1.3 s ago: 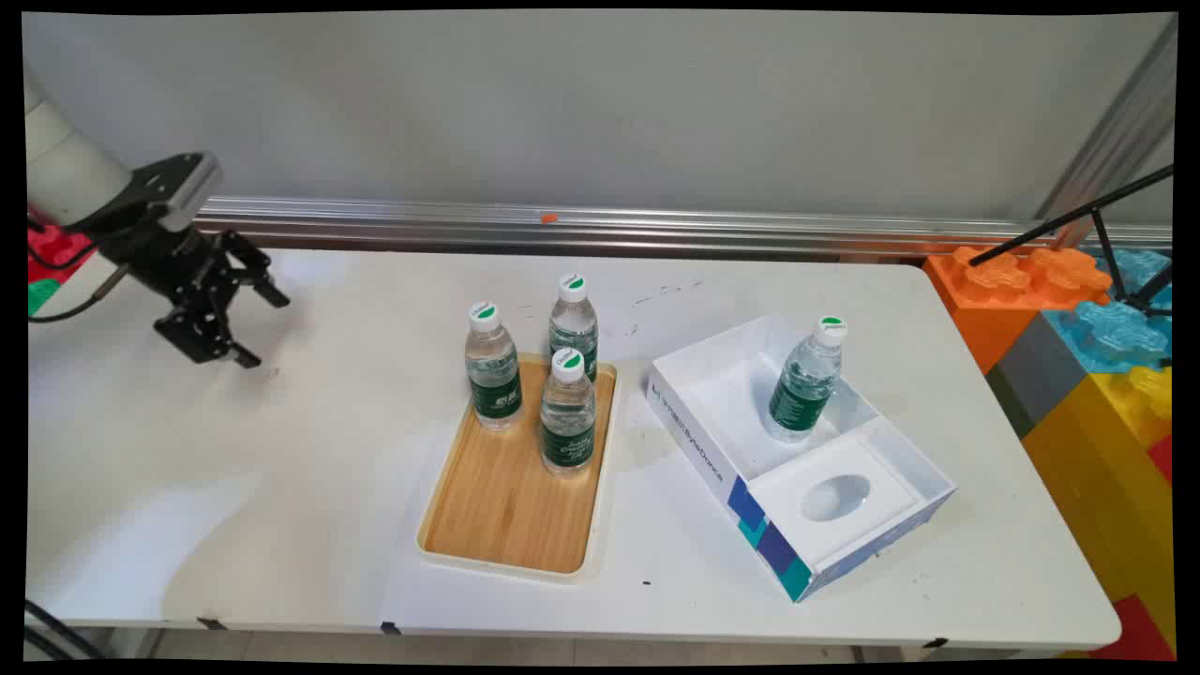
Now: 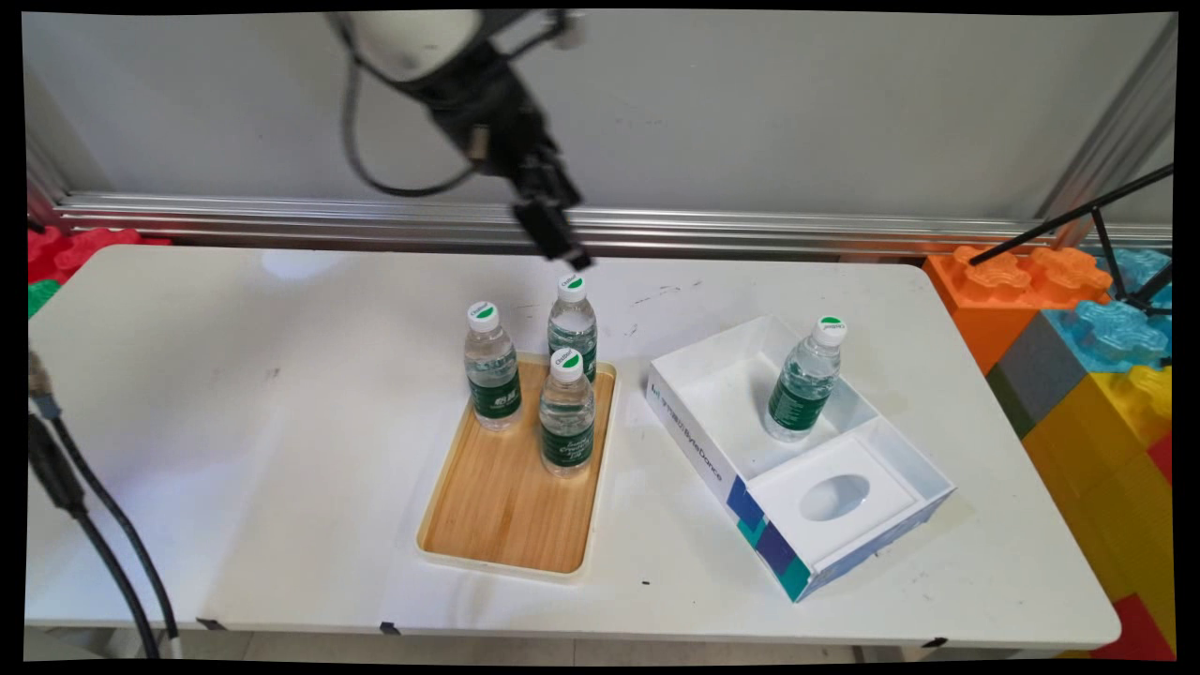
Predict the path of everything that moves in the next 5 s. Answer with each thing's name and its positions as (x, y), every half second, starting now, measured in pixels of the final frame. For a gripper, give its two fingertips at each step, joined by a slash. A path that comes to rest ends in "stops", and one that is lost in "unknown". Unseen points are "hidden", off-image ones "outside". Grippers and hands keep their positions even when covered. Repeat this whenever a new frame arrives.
water bottle with green label: (804, 383) (804, 383) (804, 383) (804, 383) (804, 383) (805, 384) (809, 381) (814, 347) (817, 269) (755, 221) (631, 239)
black robot gripper: (583, 263)/(574, 202) (721, 307)/(702, 249) (762, 358)/(743, 301) (785, 391)/(768, 333) (806, 406)/(790, 349) (823, 410)/(805, 355) (828, 400)/(815, 367) (836, 367)/(823, 334) (845, 288)/(828, 258) (785, 243)/(768, 207) (658, 265)/(648, 219)

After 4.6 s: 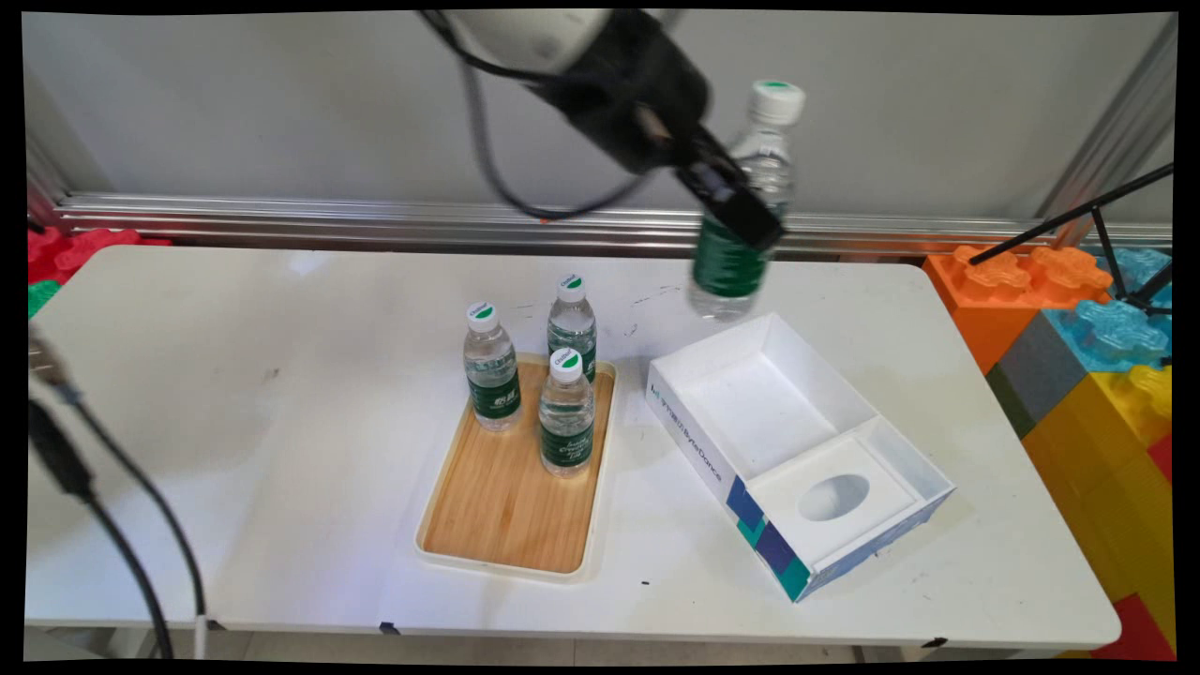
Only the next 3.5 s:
water bottle with green label: (743, 212) (604, 246) (465, 280) (424, 351) (433, 394) (445, 418) (456, 439) (467, 459)
black robot gripper: (773, 234)/(756, 197) (629, 272)/(621, 224) (486, 310)/(487, 251) (443, 378)/(444, 323) (449, 419)/(452, 366) (458, 442)/(462, 390) (468, 462)/(471, 412) (476, 482)/(480, 433)

